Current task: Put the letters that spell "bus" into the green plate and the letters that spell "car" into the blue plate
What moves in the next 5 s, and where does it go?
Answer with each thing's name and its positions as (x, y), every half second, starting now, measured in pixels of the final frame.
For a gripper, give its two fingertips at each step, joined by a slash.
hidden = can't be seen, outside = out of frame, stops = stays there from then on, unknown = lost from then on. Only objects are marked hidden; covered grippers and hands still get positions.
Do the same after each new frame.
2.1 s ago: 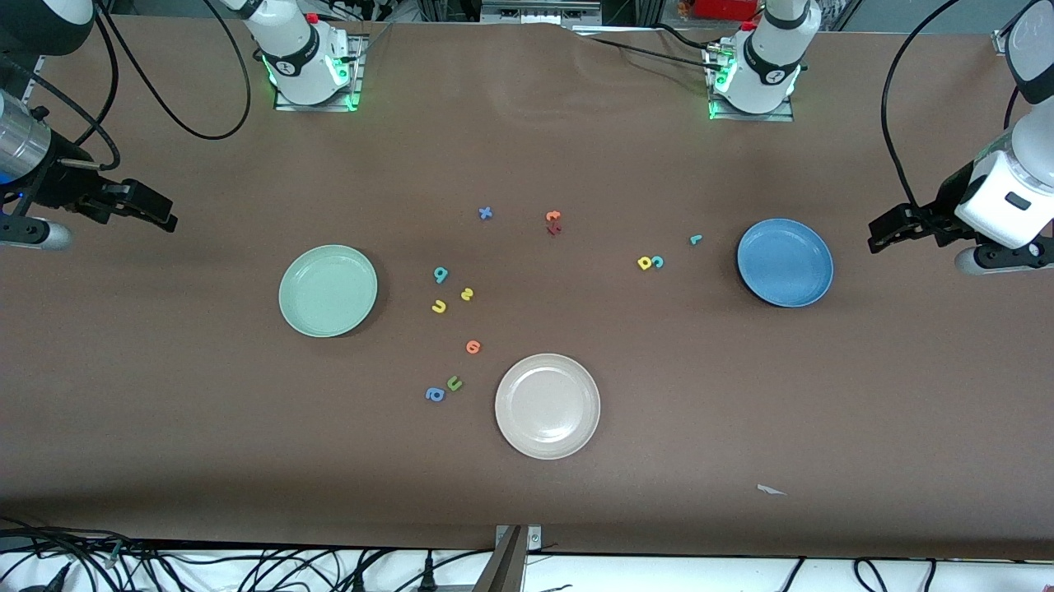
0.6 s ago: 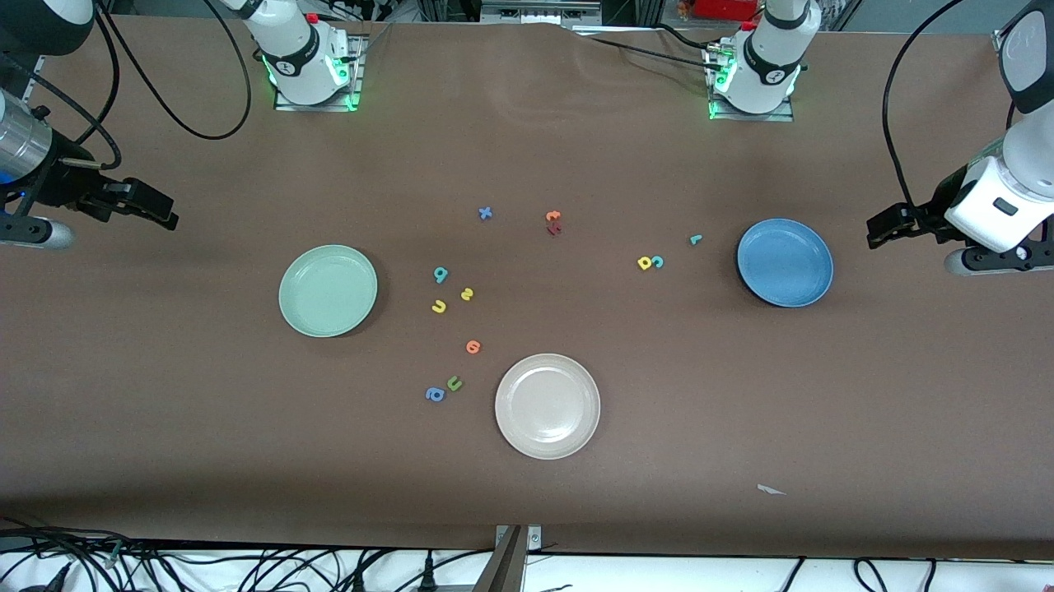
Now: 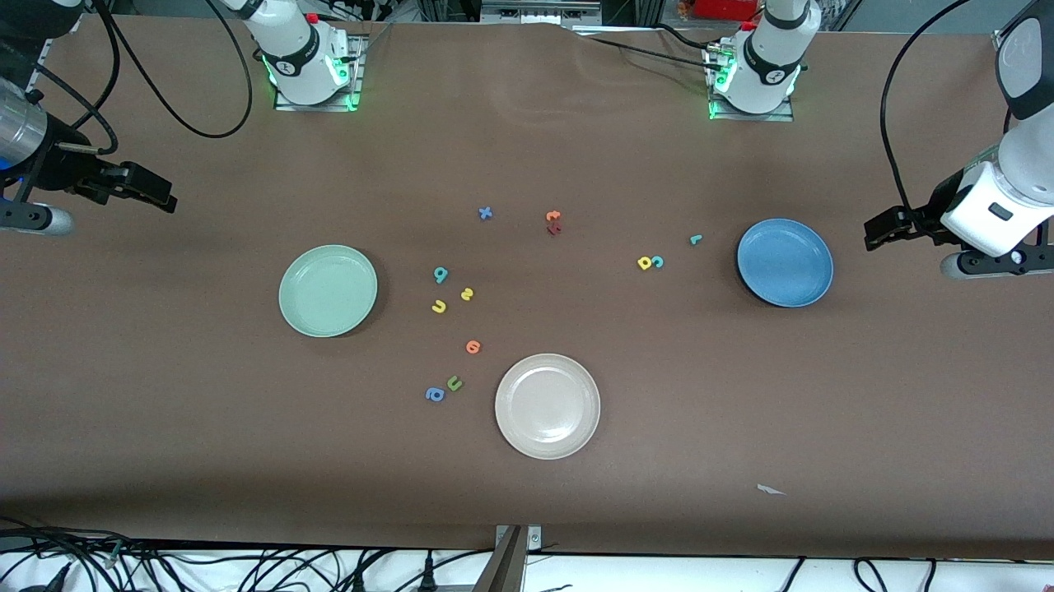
robot's left gripper: (868, 244)/(929, 239) (864, 241)/(925, 237) (861, 240)/(923, 236) (860, 240)/(922, 236) (859, 240)/(920, 236) (858, 240)/(919, 237) (855, 240)/(916, 237) (855, 240)/(916, 237) (838, 236)/(899, 234) (768, 229)/(823, 229) (720, 229)/(769, 230)
robot's right gripper: (111, 200)/(172, 207) (110, 200)/(172, 207) (109, 200)/(171, 207) (109, 200)/(170, 207) (109, 200)/(170, 207) (109, 199)/(170, 207) (109, 199)/(170, 207) (109, 199)/(170, 206) (109, 198)/(171, 206) (141, 214)/(201, 219) (224, 243)/(279, 242)

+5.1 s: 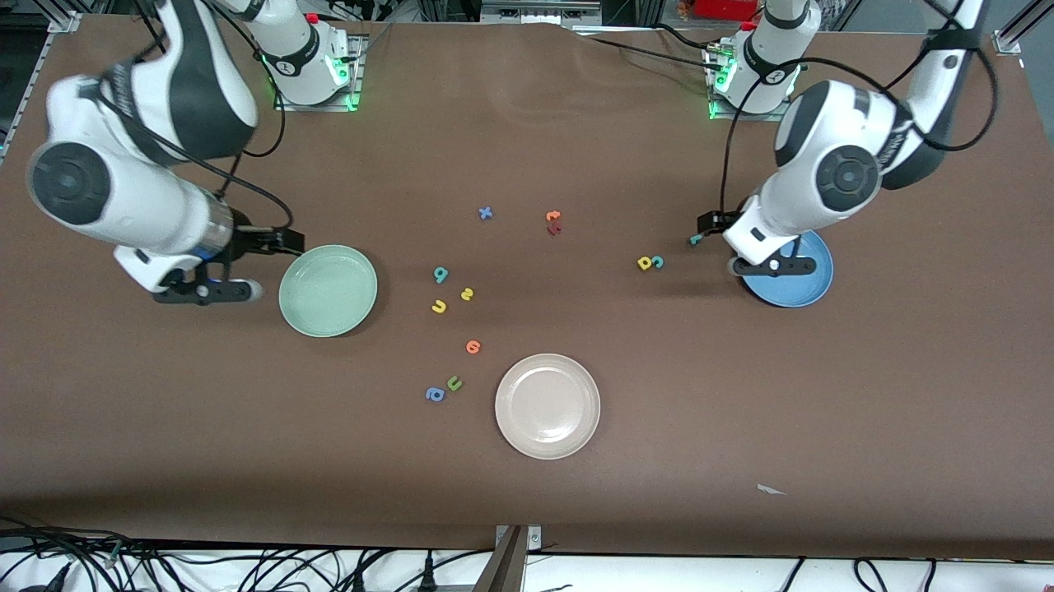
yellow letter u: (438, 306) (438, 306) (438, 306) (438, 306) (438, 306) (438, 306) (438, 306) (438, 306) (414, 312) hidden hidden
robot's left gripper: (708, 230)/(756, 230) (693, 236)/(737, 235) (679, 242)/(718, 241) (678, 235)/(709, 234) (676, 237)/(703, 237) (677, 238)/(700, 237) (685, 238)/(695, 238) (687, 239)/(693, 239) (718, 242)/(723, 242) (793, 244)/(799, 244) (775, 253)/(782, 253)
robot's right gripper: (239, 251)/(294, 250) (299, 271)/(350, 273) (359, 283)/(406, 293) (395, 294)/(436, 303) (403, 297)/(442, 305) (418, 302)/(446, 307) (424, 305)/(448, 309) (429, 307)/(441, 309) (417, 313)/(430, 316) (347, 308)/(361, 310) (328, 292)/(342, 293)

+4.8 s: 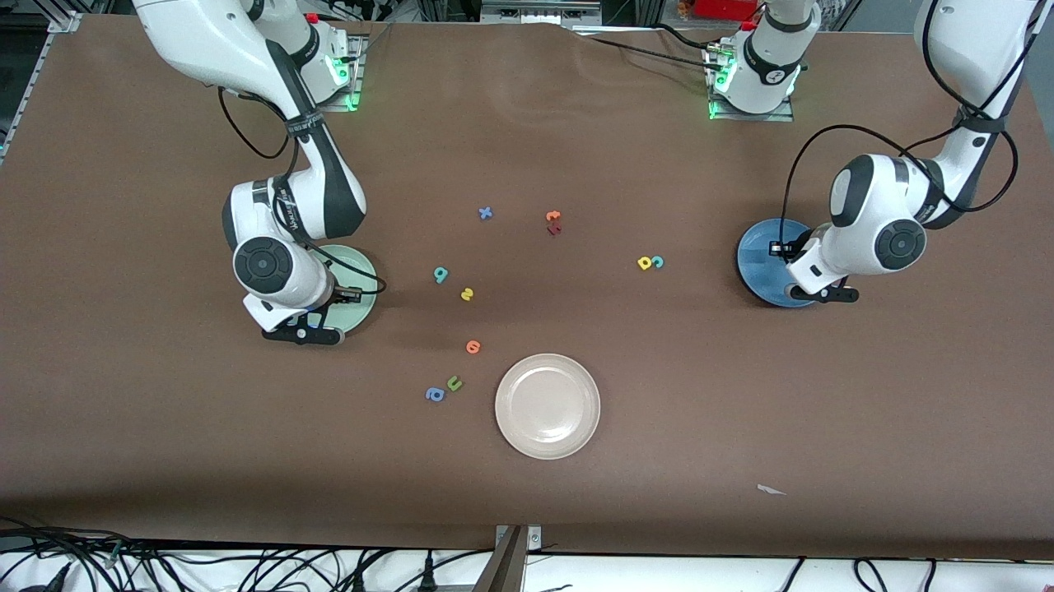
teal letter b: (440, 275) (440, 275) (440, 275) (440, 275) (440, 275) (440, 275) (440, 275) (440, 275) (440, 275) (435, 278) (374, 280)
robot's left gripper: (778, 251)/(784, 251) (771, 258)/(793, 260) (724, 256)/(770, 258) (667, 250)/(711, 254) (653, 247)/(694, 255) (648, 244)/(683, 254) (640, 244)/(668, 253) (637, 255)/(663, 264) (636, 261)/(662, 269) (631, 262)/(656, 270) (637, 265)/(651, 270)
robot's right gripper: (327, 298)/(341, 299) (324, 286)/(346, 289) (303, 290)/(350, 294) (353, 271)/(400, 277) (385, 257)/(430, 269) (396, 262)/(432, 274) (415, 261)/(445, 277) (420, 263)/(447, 280) (433, 267)/(449, 276) (433, 270)/(443, 276) (362, 270)/(374, 275)

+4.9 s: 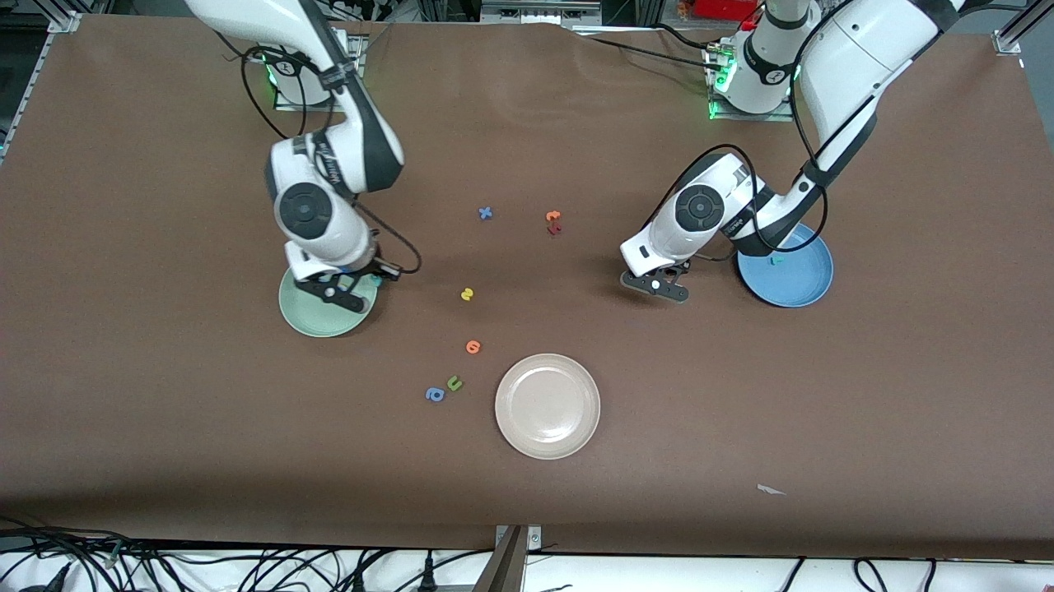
teal letter b: (374, 280) hidden (310, 281) hidden hidden (308, 281) (308, 281) (308, 281) (308, 281) hidden hidden
yellow letter s: (466, 294) (466, 294) (466, 294) (466, 294) (466, 294) (466, 294) (466, 294) (464, 294) (437, 302) hidden hidden
robot's left gripper: (637, 265)/(652, 270) (638, 266)/(651, 270) (648, 275)/(662, 278) (699, 270)/(714, 273) (785, 269)/(800, 273) (765, 262)/(790, 270) (724, 269)/(768, 274) (655, 270)/(695, 266) (640, 258)/(677, 255) (640, 260)/(667, 258) (641, 259)/(664, 258)
robot's right gripper: (371, 270)/(383, 275) (319, 266)/(331, 269) (295, 266)/(327, 273) (343, 271)/(387, 279) (431, 278)/(466, 293) (451, 281)/(478, 294) (455, 284)/(477, 294) (460, 290)/(471, 295) (437, 297)/(446, 301) (341, 276)/(352, 278) (321, 256)/(334, 258)

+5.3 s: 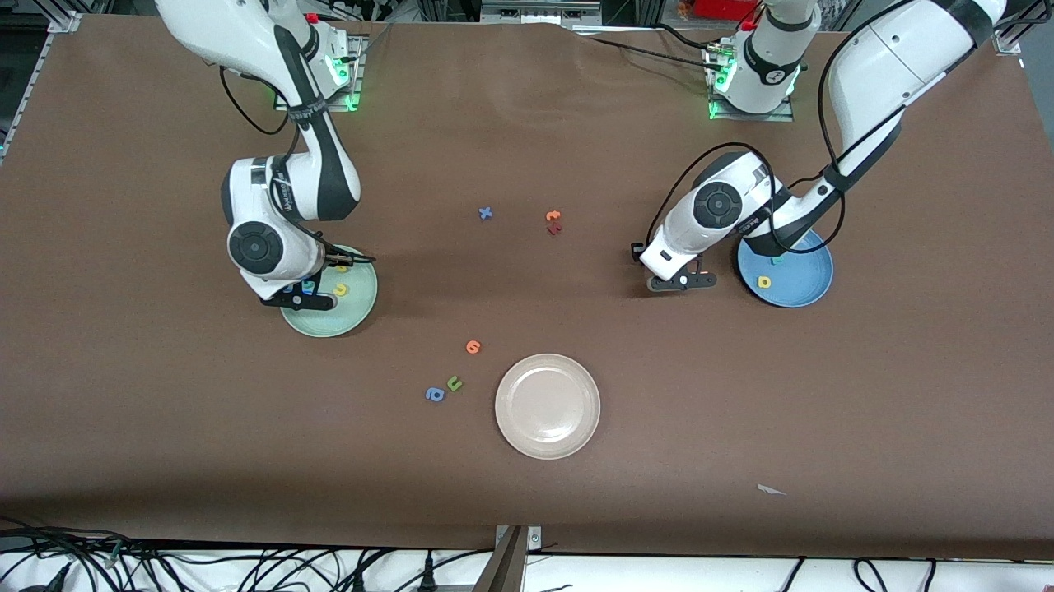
robot's left gripper: (642, 259)/(663, 258) (647, 260)/(660, 259) (648, 259)/(659, 259) (671, 271)/(683, 270) (753, 262)/(766, 262) (807, 256)/(820, 256) (804, 258)/(830, 259) (837, 261)/(887, 261) (868, 257)/(926, 256) (859, 263)/(919, 259) (851, 258)/(910, 251)
robot's right gripper: (312, 257)/(340, 259) (292, 272)/(342, 275) (238, 255)/(293, 258) (151, 239)/(211, 243) (103, 189)/(167, 194) (85, 192)/(148, 197) (93, 199)/(156, 203) stops

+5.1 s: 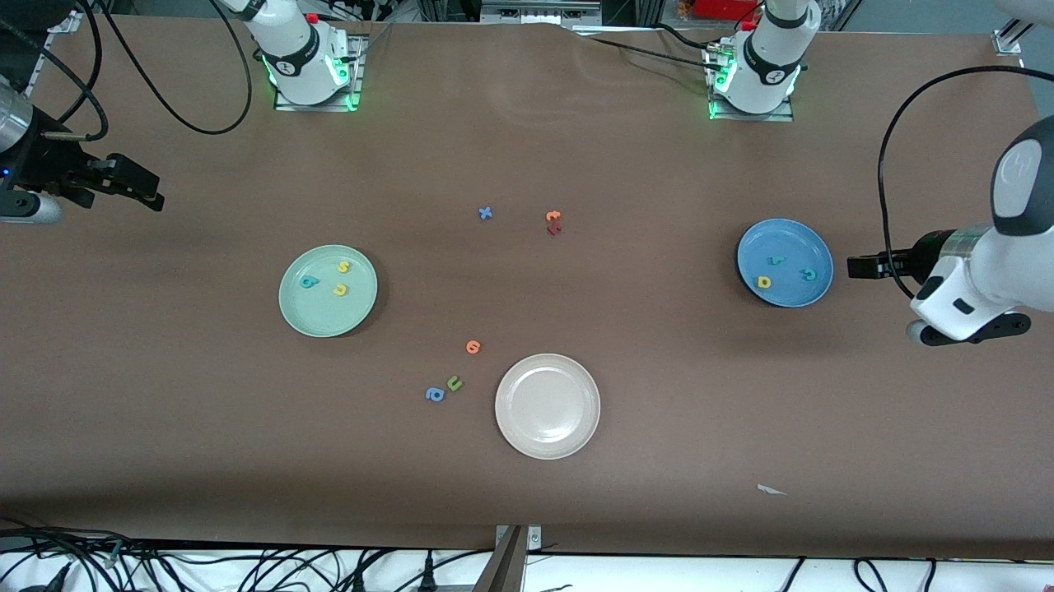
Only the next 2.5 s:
robot's left gripper: (851, 262)/(910, 254) (865, 269)/(924, 259) (891, 257)/(948, 246) (878, 248)/(939, 240) stops

